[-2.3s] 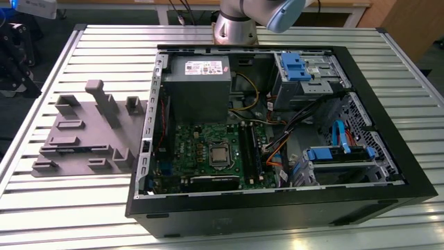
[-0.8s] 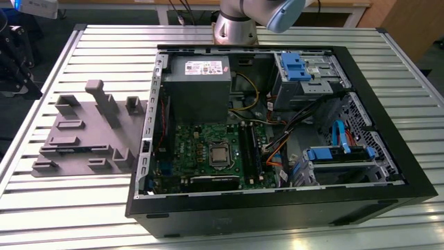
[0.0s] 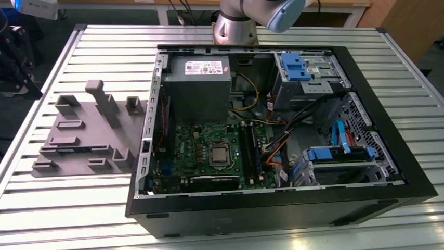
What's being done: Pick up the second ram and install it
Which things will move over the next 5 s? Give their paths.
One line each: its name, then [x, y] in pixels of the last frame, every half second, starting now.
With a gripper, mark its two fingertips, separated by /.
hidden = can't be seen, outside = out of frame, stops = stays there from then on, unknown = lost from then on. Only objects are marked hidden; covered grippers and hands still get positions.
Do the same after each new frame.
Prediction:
gripper: [40, 102]/[40, 103] [41, 103]/[41, 103] [44, 104]/[42, 107] [49, 103]/[43, 114] [52, 106]/[46, 118] [53, 108]/[48, 120] [55, 111]/[50, 122] [58, 112]/[52, 126] [60, 115]/[54, 129] [62, 118]/[56, 132] [63, 121]/[57, 136]

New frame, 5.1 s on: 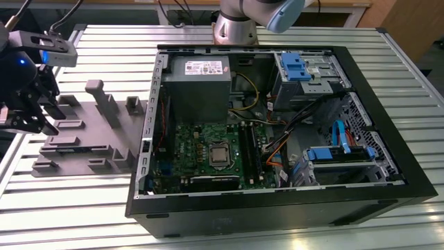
gripper: [63, 122]/[57, 136] [65, 125]/[59, 139] [67, 127]/[61, 141] [68, 130]/[63, 144] [69, 134]/[64, 148] [71, 136]/[66, 150] [73, 138]/[68, 152] [75, 140]/[70, 154] [75, 141]/[71, 155] stops

